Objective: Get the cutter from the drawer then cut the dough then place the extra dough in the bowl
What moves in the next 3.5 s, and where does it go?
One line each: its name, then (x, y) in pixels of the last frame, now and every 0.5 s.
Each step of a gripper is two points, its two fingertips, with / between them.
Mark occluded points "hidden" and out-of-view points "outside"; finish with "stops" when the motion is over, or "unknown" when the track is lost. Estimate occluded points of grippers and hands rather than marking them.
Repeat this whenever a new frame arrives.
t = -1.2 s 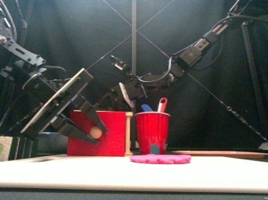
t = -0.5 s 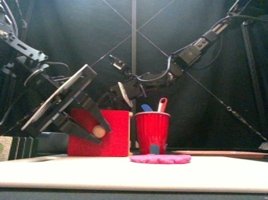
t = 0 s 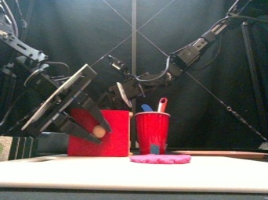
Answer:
left gripper: (110, 132)/(101, 143) (116, 120)/(92, 148) (106, 90)/(92, 114) (97, 61)/(91, 80) (92, 51)/(90, 66) (89, 54)/(87, 67) (84, 60)/(81, 73) (79, 67)/(75, 79)
right gripper: (90, 112)/(92, 114) (88, 111)/(91, 114) (93, 97)/(96, 100) (97, 83)/(101, 87) (101, 88)/(104, 91) (103, 106)/(106, 109) (103, 111)/(108, 114) (101, 113)/(108, 116)

